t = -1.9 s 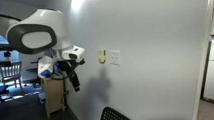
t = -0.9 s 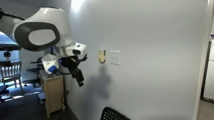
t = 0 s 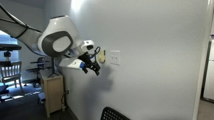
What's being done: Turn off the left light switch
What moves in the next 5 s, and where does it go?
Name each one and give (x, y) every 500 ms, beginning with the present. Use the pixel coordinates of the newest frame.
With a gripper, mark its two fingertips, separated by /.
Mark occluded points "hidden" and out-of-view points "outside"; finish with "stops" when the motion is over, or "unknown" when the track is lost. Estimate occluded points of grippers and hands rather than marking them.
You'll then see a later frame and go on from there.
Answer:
gripper: (98, 74)/(87, 73) (98, 73)/(87, 72) (102, 62)/(91, 65) (103, 61)/(92, 65) (106, 61)/(97, 67) (110, 54)/(104, 62) (110, 55)/(104, 63) (109, 57)/(103, 65) (111, 58)/(105, 65) (110, 57)/(104, 65) (109, 55)/(103, 62)

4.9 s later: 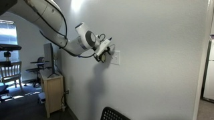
gripper: (109, 55)/(103, 62) (110, 55)/(104, 62) (112, 55)/(106, 62) (114, 60)/(107, 67) (115, 59)/(108, 66) (114, 58)/(107, 65) (113, 53)/(106, 61) (109, 54)/(102, 61) (111, 55)/(104, 62) (111, 55)/(104, 62) (112, 57)/(105, 64)

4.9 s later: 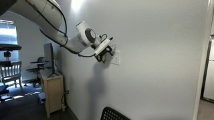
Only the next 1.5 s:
gripper: (112, 56)/(105, 63) (112, 58)/(104, 65) (111, 59)/(103, 65) (107, 61)/(98, 66)

